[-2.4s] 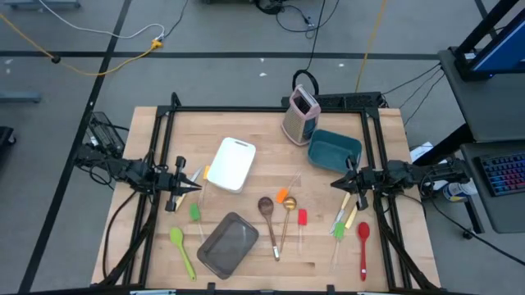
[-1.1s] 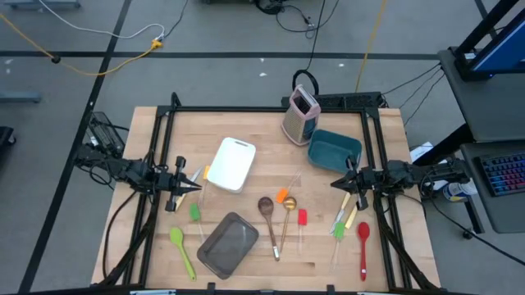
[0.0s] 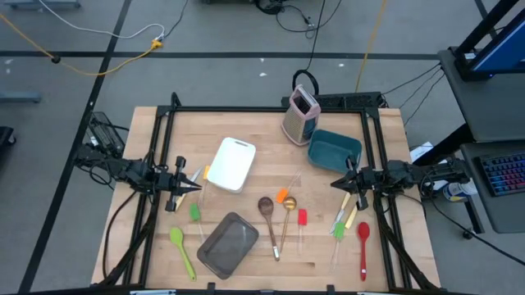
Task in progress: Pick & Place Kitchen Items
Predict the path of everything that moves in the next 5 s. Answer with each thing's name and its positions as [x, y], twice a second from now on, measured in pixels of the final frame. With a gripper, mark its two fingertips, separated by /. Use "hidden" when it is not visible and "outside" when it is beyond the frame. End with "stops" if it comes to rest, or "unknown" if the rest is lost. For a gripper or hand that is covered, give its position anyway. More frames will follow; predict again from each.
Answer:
robot's left gripper: [202, 188]/[201, 190] [202, 188]/[201, 190] [201, 187]/[201, 189] [200, 177]/[200, 179] [201, 176]/[200, 179] [205, 165]/[205, 176] [201, 171]/[203, 179] [182, 177]/[187, 183] [180, 180]/[185, 186] [178, 189]/[183, 195] [179, 191]/[184, 197]
robot's right gripper: [330, 187]/[330, 187] [331, 185]/[331, 185] [335, 170]/[335, 170] [333, 174]/[333, 168] [327, 176]/[326, 168] [312, 180]/[311, 172] [287, 191]/[287, 183] stops

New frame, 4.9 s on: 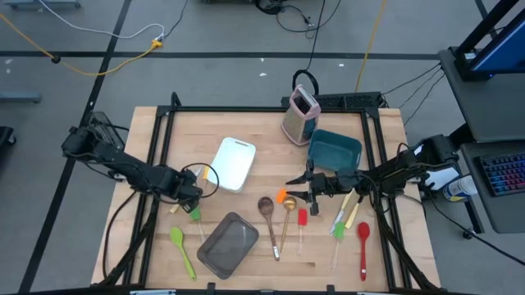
cream-handled knife: [186, 191] [187, 190] [188, 189] [193, 175] [205, 164] [219, 166] [225, 165] [228, 161] [232, 161] stops
robot's left gripper: [178, 190]/[183, 196] [181, 193]/[183, 195] [183, 192]/[185, 193] [184, 179]/[185, 180] [204, 165]/[206, 167] [222, 172]/[223, 174] [218, 167]/[219, 169] [224, 162]/[225, 164] stops

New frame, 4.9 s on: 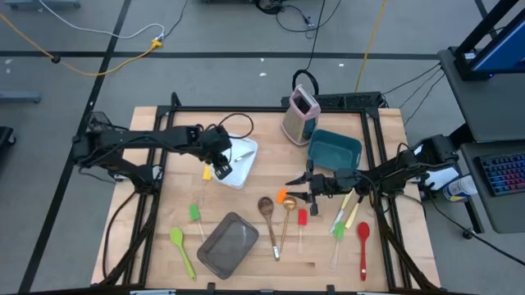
cream-handled knife: [340, 211] [340, 211] [340, 211] [340, 211] [340, 211] [340, 211] [340, 211] [340, 210] [328, 208] [302, 199] [284, 182]
robot's left gripper: [225, 160]/[227, 164] [222, 165]/[224, 170] [222, 165]/[224, 170] [222, 159]/[225, 164] [230, 151]/[233, 156] [237, 148]/[240, 153] [236, 144]/[239, 149] [236, 144]/[238, 150] [236, 144]/[238, 150] [237, 147]/[239, 152] [233, 158]/[234, 164]
robot's right gripper: [286, 192]/[285, 185] [286, 193]/[285, 186] [292, 193]/[291, 184] [311, 208]/[306, 196] [337, 216]/[333, 206] [331, 214]/[327, 203] [348, 208]/[345, 197] [348, 203]/[346, 193] [344, 202]/[344, 200] [317, 198]/[317, 196] [278, 185]/[278, 182]

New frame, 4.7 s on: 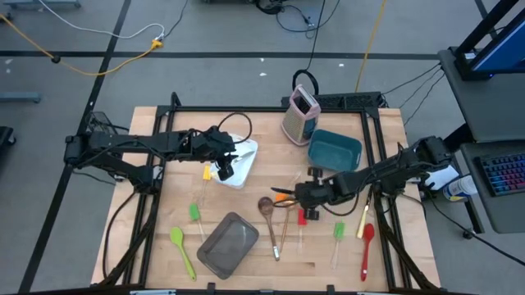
cream-handled knife: [289, 194] [280, 174] [272, 154] [269, 155] [266, 156] [264, 157] [262, 157] [254, 153] [232, 154] [216, 170] [217, 181]
robot's left gripper: [236, 151]/[238, 156] [230, 162]/[231, 168] [234, 157]/[236, 163] [251, 158]/[252, 165] [256, 159]/[257, 166] [257, 158]/[258, 165] [257, 160]/[258, 163] [248, 154]/[249, 157] [220, 159]/[222, 161] [214, 182]/[215, 184] [213, 188]/[214, 189]
robot's right gripper: [299, 194]/[299, 192] [269, 173]/[269, 170] [257, 162]/[258, 159] [256, 162]/[257, 159] [257, 162]/[257, 159] [258, 163]/[258, 160] [258, 163]/[258, 159] [257, 166]/[258, 158] [261, 170]/[262, 162] stops

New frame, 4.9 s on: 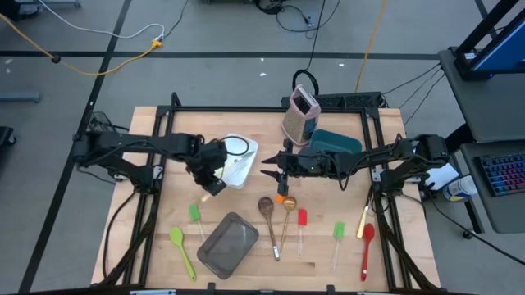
cream-handled knife: [217, 183] [218, 175] [220, 168] [224, 162] [230, 157] stops
robot's left gripper: [212, 190]/[214, 192] [203, 177]/[206, 179] [201, 175]/[204, 177] [210, 166]/[212, 168] [214, 164]/[216, 167] [218, 163]/[220, 166] [217, 158]/[220, 163] [216, 151]/[219, 156] [220, 144]/[223, 149] [226, 139]/[228, 145] [229, 138]/[231, 144]
robot's right gripper: [261, 170]/[262, 162] [261, 170]/[262, 162] [261, 170]/[262, 162] [261, 170]/[262, 162] [261, 170]/[262, 162] [261, 170]/[262, 162] [261, 170]/[262, 162] [266, 185]/[267, 177] [309, 193]/[313, 189] [344, 212]/[351, 210] [356, 217]/[364, 216]

